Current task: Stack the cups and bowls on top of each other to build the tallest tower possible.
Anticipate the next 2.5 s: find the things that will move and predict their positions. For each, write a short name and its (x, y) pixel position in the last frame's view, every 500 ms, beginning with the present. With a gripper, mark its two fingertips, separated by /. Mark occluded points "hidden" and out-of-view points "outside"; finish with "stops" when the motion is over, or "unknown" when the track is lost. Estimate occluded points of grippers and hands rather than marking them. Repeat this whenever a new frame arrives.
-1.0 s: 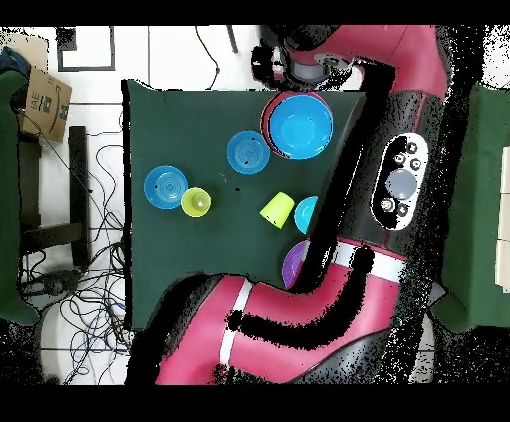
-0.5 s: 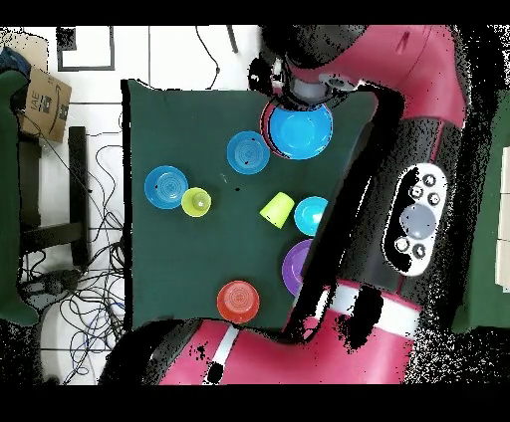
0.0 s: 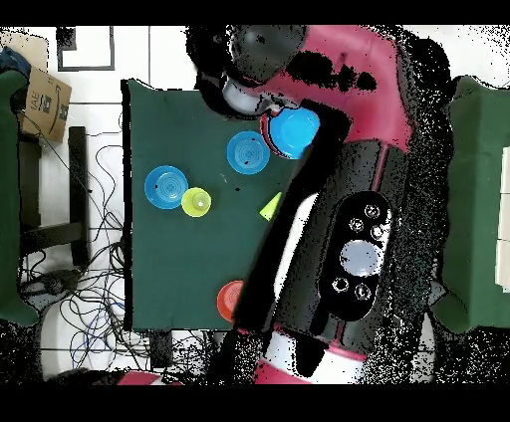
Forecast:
gripper: (248, 95)/(268, 105) (213, 101)/(228, 119) (216, 103)/(229, 122) (229, 94)/(240, 113) (231, 98)/(241, 117) (222, 114)/(232, 133)

